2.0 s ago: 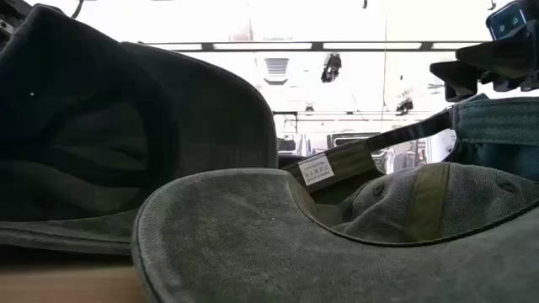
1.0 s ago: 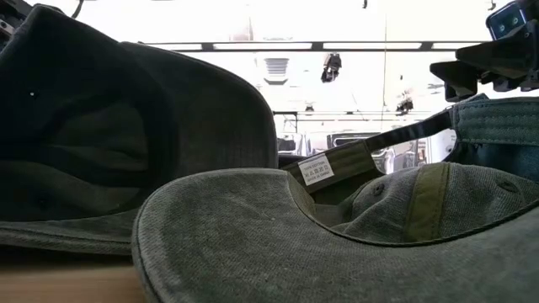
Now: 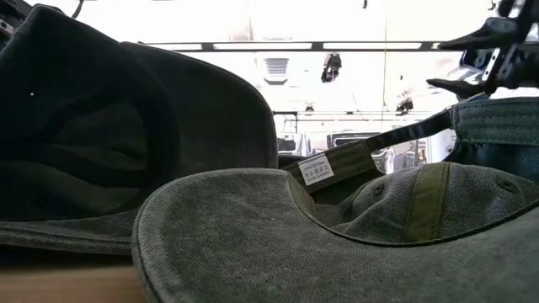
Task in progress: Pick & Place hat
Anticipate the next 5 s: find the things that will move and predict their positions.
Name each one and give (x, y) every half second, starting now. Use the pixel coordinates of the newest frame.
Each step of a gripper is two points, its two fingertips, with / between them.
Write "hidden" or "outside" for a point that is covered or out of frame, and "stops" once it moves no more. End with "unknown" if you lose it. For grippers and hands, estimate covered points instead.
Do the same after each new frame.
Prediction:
grey-green baseball cap: hidden hidden hidden hidden hidden hidden hidden (390, 93) (377, 134) (366, 167) (366, 167)
green cap with white label: (362, 215) (362, 215) (362, 215) (362, 215) (362, 215) (350, 215) (340, 215) stops
robot's right gripper: (436, 52)/(428, 83) (429, 76)/(438, 106) outside outside outside outside (515, 30)/(515, 31) (418, 82)/(418, 82) (394, 144)/(395, 144) (374, 154)/(386, 156) (388, 95)/(408, 105)

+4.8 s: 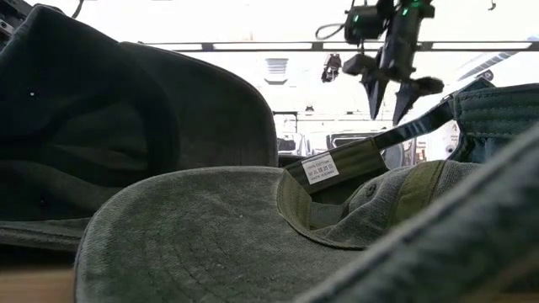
grey-green baseball cap: (366, 167) (366, 167) (366, 167) (366, 167) (366, 167) (366, 167) (366, 167) (366, 167) (366, 167) (350, 168) (321, 170)
green cap with white label: (339, 215) (339, 215) (339, 215) (345, 215) (373, 205) (432, 182) (436, 133) (373, 76) (370, 123) (357, 141) (340, 141)
clear plastic bin: (364, 167) (364, 167) (364, 167) (364, 167) (364, 167) (364, 167) (364, 167) (364, 167) (365, 167) (347, 167) (316, 167)
robot's right gripper: (375, 119)/(394, 124) (438, 83)/(463, 99) outside outside outside outside (451, 63)/(451, 63) (397, 29)/(397, 29) (372, 77)/(372, 77) (394, 126)/(394, 126) (357, 120)/(362, 123)

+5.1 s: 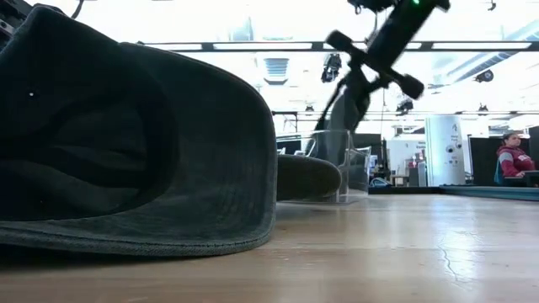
grey-green baseball cap: (320, 170) (307, 170) (307, 170) (307, 170) (312, 171) (323, 171) (334, 171) (346, 172) stops
green cap with white label: (337, 136) (327, 151) (327, 148) (327, 148) (329, 150) (337, 151) (348, 151) (359, 151) stops
black baseball cap: (126, 141) (124, 144) (124, 144) (124, 144) (124, 144) (124, 144) (124, 144) (124, 144) (122, 147) (116, 162) (119, 151)
charcoal baseball cap: (215, 176) (203, 176) stops
clear plastic bin: (315, 167) (301, 167) (301, 167) (301, 167) (306, 167) (318, 167) (331, 167) (344, 167) stops
robot's left gripper: (120, 74)/(101, 57) (120, 74)/(101, 58) (120, 74)/(101, 57) (120, 74)/(101, 57) (120, 73)/(101, 57) (120, 67)/(101, 49) outside (123, 55)/(118, 26) (13, 64)/outside outside (0, 141)/outside
robot's right gripper: (344, 103)/(349, 107) (336, 140)/(347, 141) (331, 95)/(344, 95) (274, 130)/(280, 134) (311, 168)/(312, 168) (354, 144)/(355, 144) (348, 74)/(348, 84) (319, 62)/(309, 80) (250, 84)/(241, 103) (273, 65)/(264, 91) (228, 106)/(226, 133)

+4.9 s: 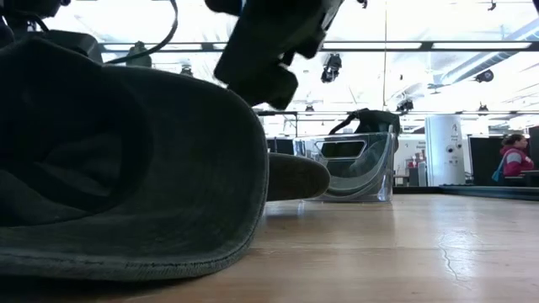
black baseball cap: (116, 165) (130, 97) (143, 29) (236, 59) (230, 140) (232, 163) (232, 164) stops
charcoal baseball cap: (203, 176) (201, 176) (199, 176) (199, 176) (199, 176) (199, 176) (203, 177) (205, 177) (229, 177) (255, 177) (255, 177)
robot's left gripper: outside (47, 109)/(25, 64) (141, 23)/(139, 4) (130, 46)/(136, 41) (117, 71)/(124, 64) (107, 109)/(115, 104) (120, 114)/(130, 109) (112, 136)/(123, 137) (125, 136)/(137, 134) (126, 152)/(136, 148) (126, 156)/(130, 146)
robot's right gripper: (227, 83)/(225, 113) (240, 136)/(240, 142) (273, 37)/(273, 38) (259, 70)/(260, 70) (245, 139)/(246, 140) (216, 142)/(226, 146) (226, 88)/(235, 94) (205, 101)/(214, 107) (254, 153)/(261, 153) (264, 70)/(269, 73) (369, 84)/(370, 96)

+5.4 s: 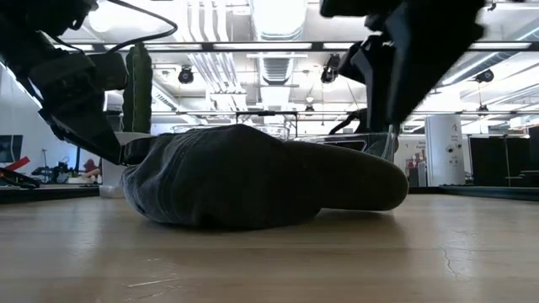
black baseball cap: (232, 168) (232, 168) (232, 168) hidden hidden (232, 168) (234, 172) (244, 174) (249, 174) stops
charcoal baseball cap: (255, 177) (255, 177) (252, 178) (240, 165) (239, 85) (236, 36) (228, 116) (231, 154) (235, 157) stops
clear plastic bin: (232, 169) (232, 169) (232, 169) hidden hidden (232, 169) (234, 169) (243, 169) (248, 169) stops
robot's left gripper: (124, 157)/(125, 148) (123, 158)/(124, 150) (123, 159)/(124, 150) (121, 159)/(123, 149) (123, 157)/(125, 145) (133, 142)/(136, 128) (149, 117)/(154, 102) (148, 120)/(153, 105) (148, 120)/(153, 106) (169, 73)/(165, 50) (161, 37)/(156, 12)
robot's right gripper: (392, 123)/(375, 129) (419, 146)/(382, 148) (376, 168)/(352, 158) (357, 226)/(344, 215) (360, 104)/(360, 104) outside (229, 104)/(230, 104) (233, 140)/(241, 145) (241, 68)/(253, 78) (324, 17)/(330, 30) (384, 2)/(386, 18)

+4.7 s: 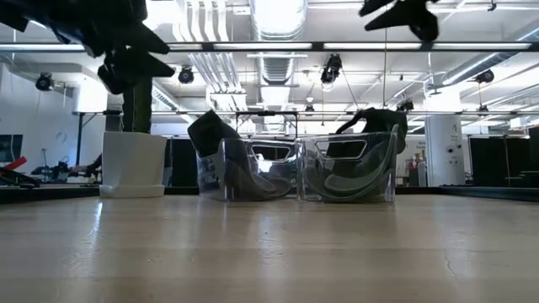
robot's left gripper: (170, 63)/(167, 41) (148, 14)/outside (135, 21)/outside (142, 77)/(137, 55) (141, 84)/(135, 63) (132, 70)/(121, 58) (131, 84)/(120, 72) stops
robot's right gripper: (359, 15)/(364, 27) outside/(392, 16) (415, 27)/(410, 43) (426, 95)/(421, 107) (427, 103)/(422, 115) (427, 103)/(422, 114) (427, 102)/(422, 114) (427, 102)/(422, 114) (427, 102)/(422, 114) (428, 71)/(421, 77) (432, 73)/(423, 79)

